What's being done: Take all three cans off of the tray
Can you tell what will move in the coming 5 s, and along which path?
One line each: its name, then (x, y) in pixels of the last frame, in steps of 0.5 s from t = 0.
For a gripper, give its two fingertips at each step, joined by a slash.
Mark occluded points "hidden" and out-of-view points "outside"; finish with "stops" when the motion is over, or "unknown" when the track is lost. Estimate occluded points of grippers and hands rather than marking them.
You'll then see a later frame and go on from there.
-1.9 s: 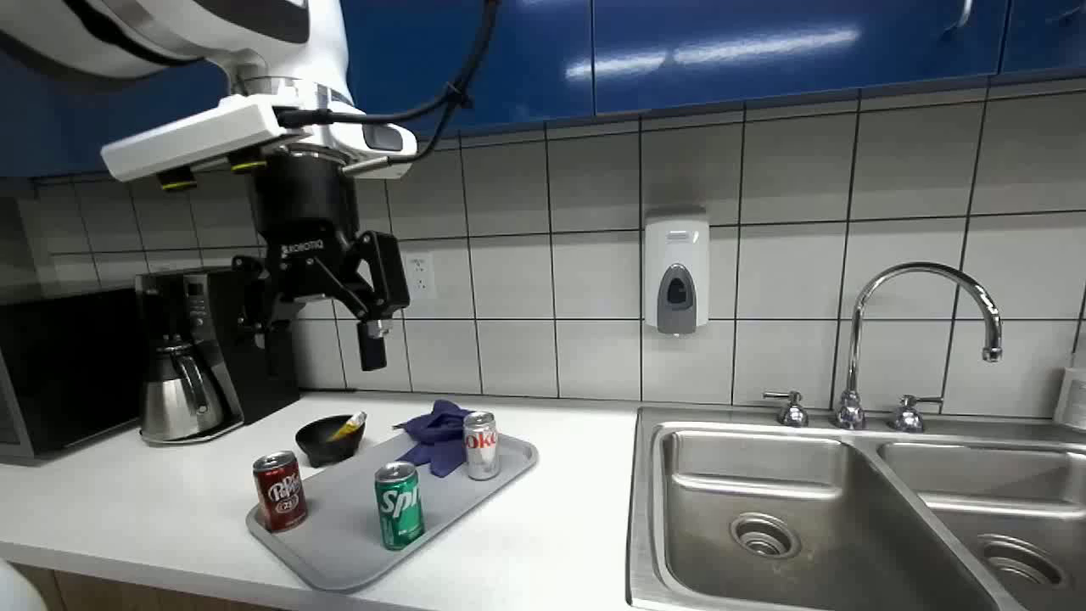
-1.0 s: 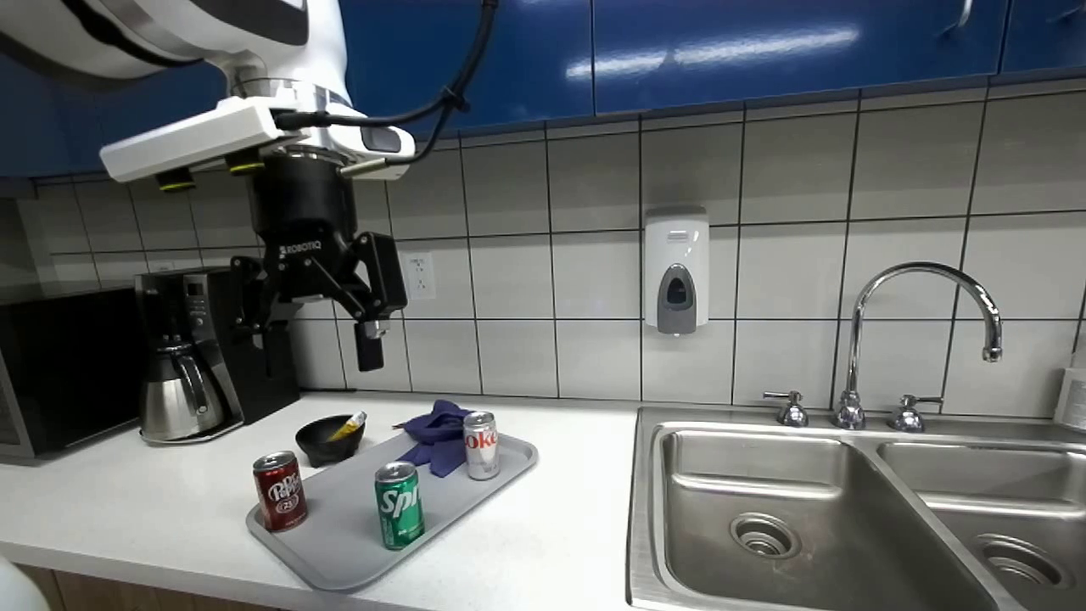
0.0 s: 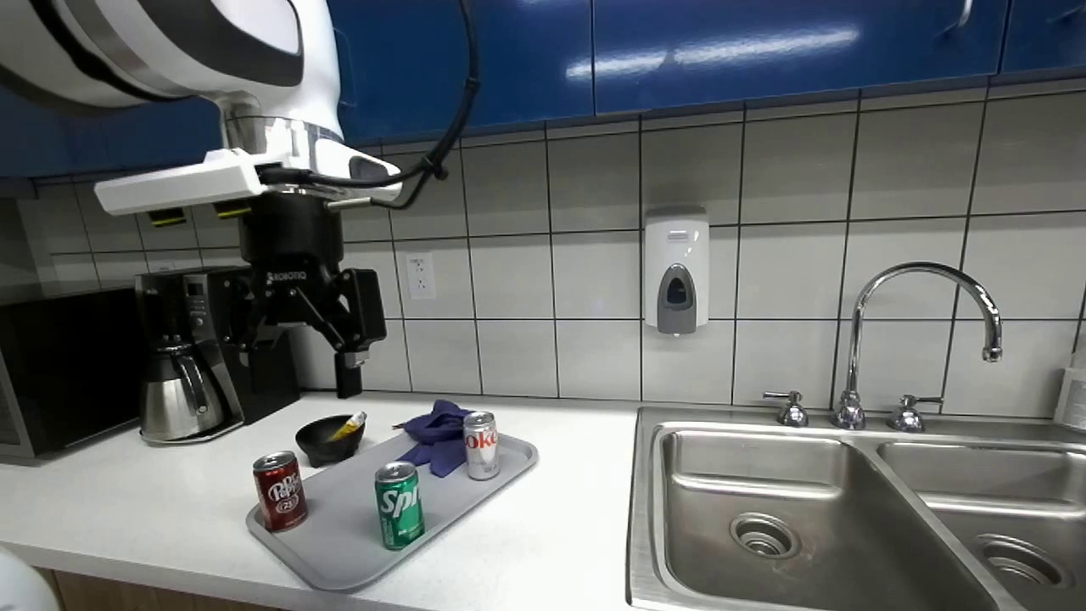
gripper: (353, 395)/(270, 394) (368, 417)/(291, 413) (385, 441)/(311, 436) (394, 466)/(324, 461) (396, 489)/(330, 483) (399, 495)/(338, 489) (402, 501)/(345, 494) (403, 504)/(348, 497) (405, 505)/(354, 497) (409, 505)/(361, 495) (414, 505)/(369, 495)

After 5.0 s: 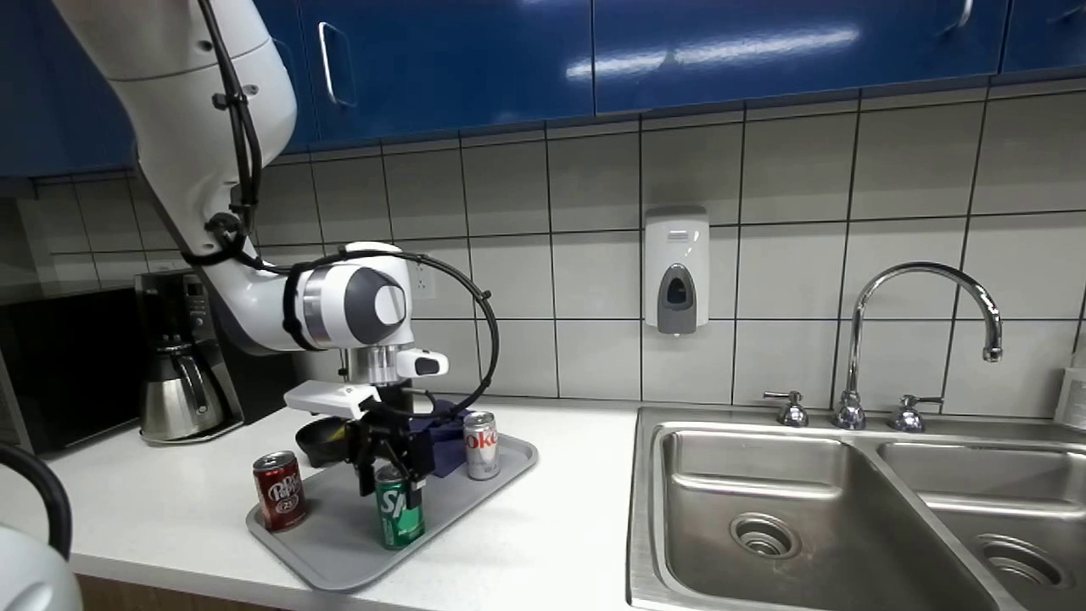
green Sprite can: (399, 506) (399, 506) (399, 506) (400, 504) (401, 490) (403, 482) (421, 486) (451, 487) (475, 492) (482, 496) (489, 506)
gripper: (414, 505)/(369, 495) (418, 506)/(373, 495) (414, 509)/(380, 500) (412, 508)/(382, 501) (413, 491)/(383, 483) (412, 486)/(381, 477) (431, 492)/(401, 481) (463, 496)/(432, 483) (485, 501)/(454, 487) (493, 505)/(463, 491) (499, 513)/(469, 499)

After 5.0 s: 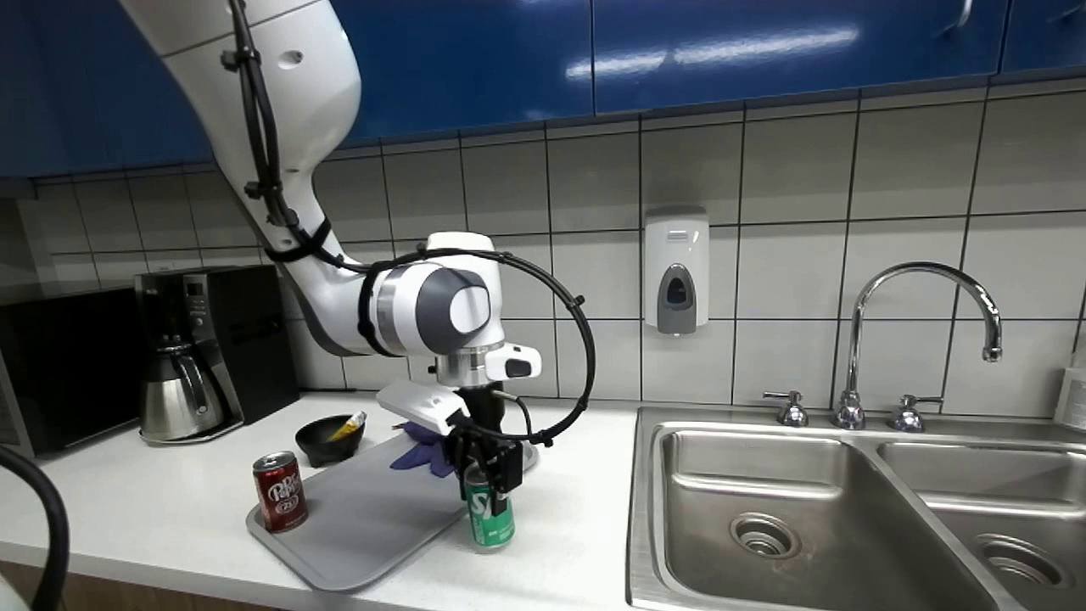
gripper: (499, 513)/(469, 499) (508, 513)/(471, 497) (516, 504)/(471, 484) (519, 490)/(475, 471) (520, 471)/(476, 452) (517, 457)/(473, 440) (506, 444)/(462, 428) (492, 438)/(449, 425) (489, 441)/(448, 429) stops

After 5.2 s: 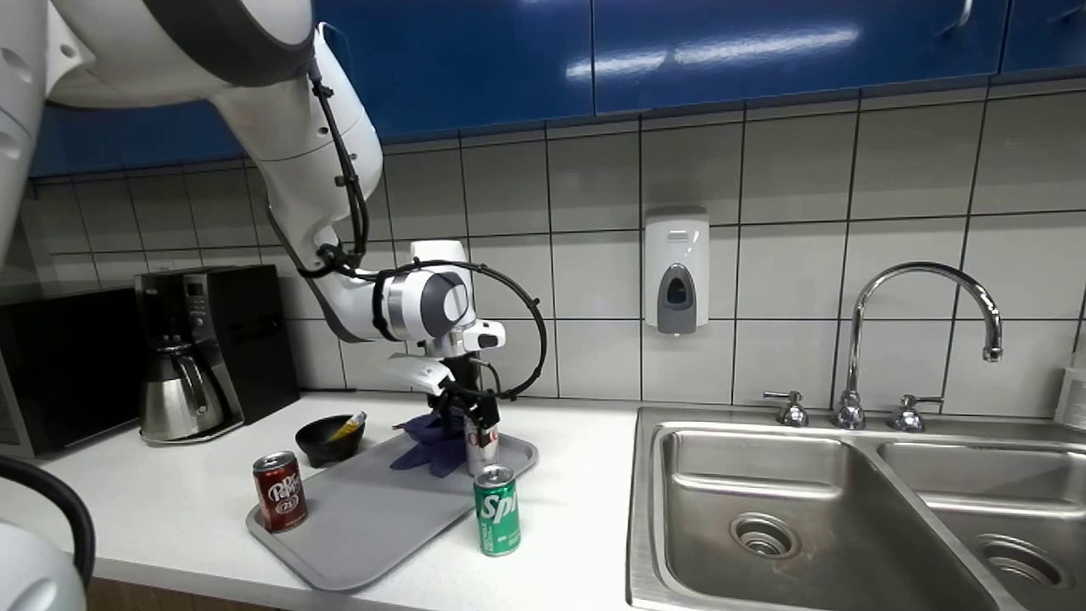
silver Diet Coke can: (482, 446) (482, 446) (482, 446) (483, 445) (484, 445) (484, 440) (493, 434) (511, 435) (524, 441) (534, 446) (537, 457)
gripper: (485, 444)/(449, 432) (491, 441)/(456, 428) (497, 441)/(462, 428) (498, 443)/(471, 433) (496, 443)/(473, 434) (496, 438)/(472, 429) (504, 431)/(480, 422) (523, 435)/(499, 424) (541, 441)/(518, 430) (548, 446)/(524, 434) (553, 457)/(529, 444)

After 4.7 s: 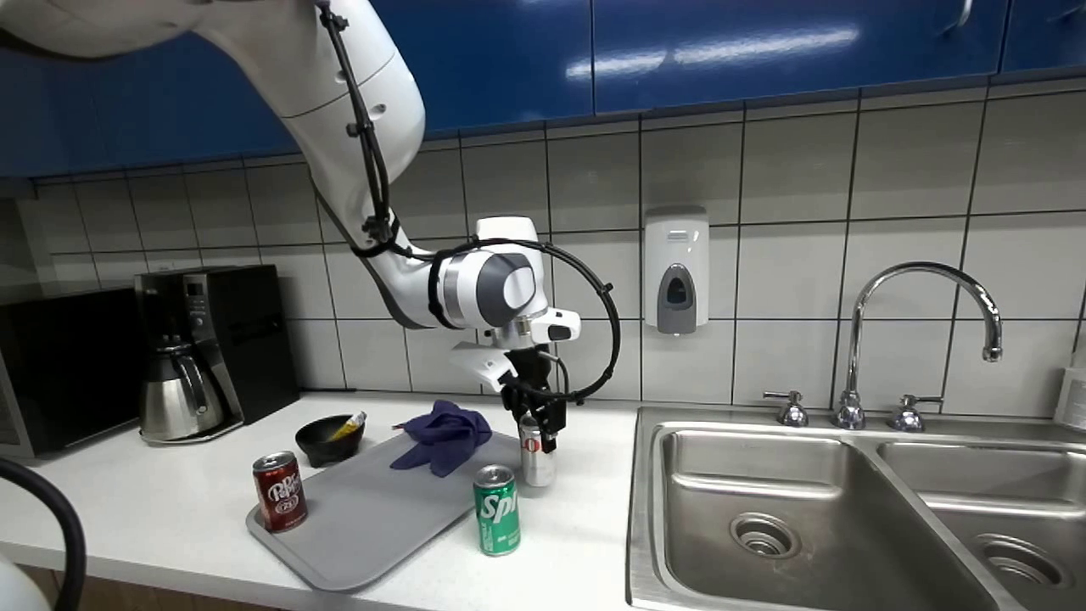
gripper: (550, 450)/(526, 438) (554, 461)/(530, 448) (554, 467)/(529, 454) (561, 460)/(525, 441) (562, 443)/(526, 425) (554, 424)/(516, 407) (514, 413)/(476, 397) (462, 413)/(421, 400) (406, 415)/(362, 406) (362, 418)/(314, 412) (330, 428)/(277, 425)

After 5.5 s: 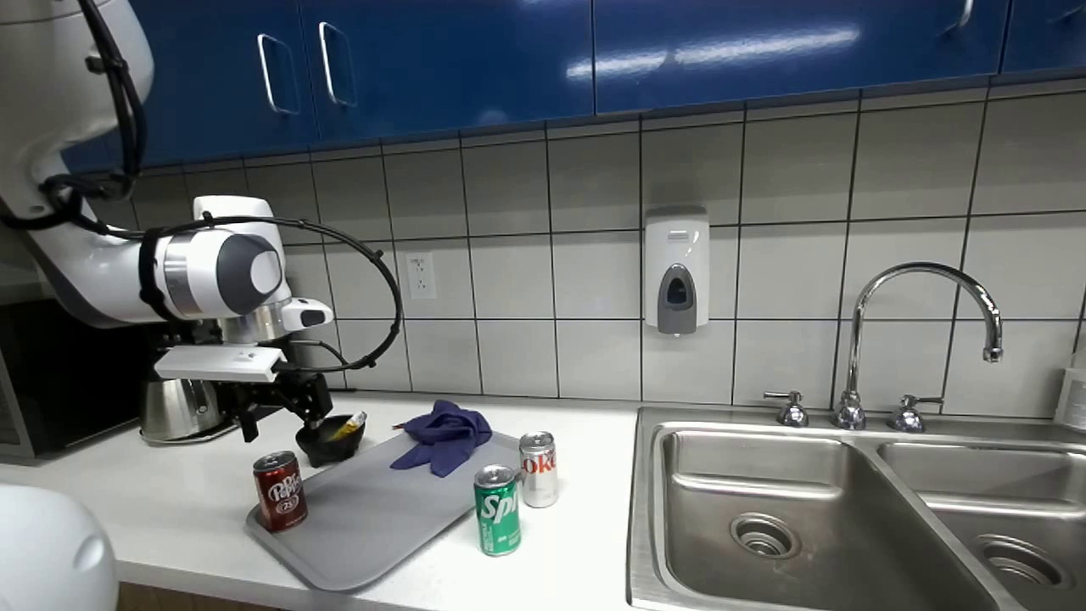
dark red Dr Pepper can: (280, 491) (280, 491) (280, 491) (280, 491) (280, 491) (280, 491) (280, 491) (280, 490) (276, 488) (261, 483) (246, 478)
gripper: (313, 438)/(255, 438) (309, 450)/(248, 453) (303, 461)/(240, 465) (300, 471)/(237, 476) (302, 474)/(238, 481) (304, 474)/(242, 481) (304, 475)/(246, 481) (300, 477)/(259, 483) (300, 474)/(259, 479) (294, 464)/(253, 468) (275, 460)/(232, 466)

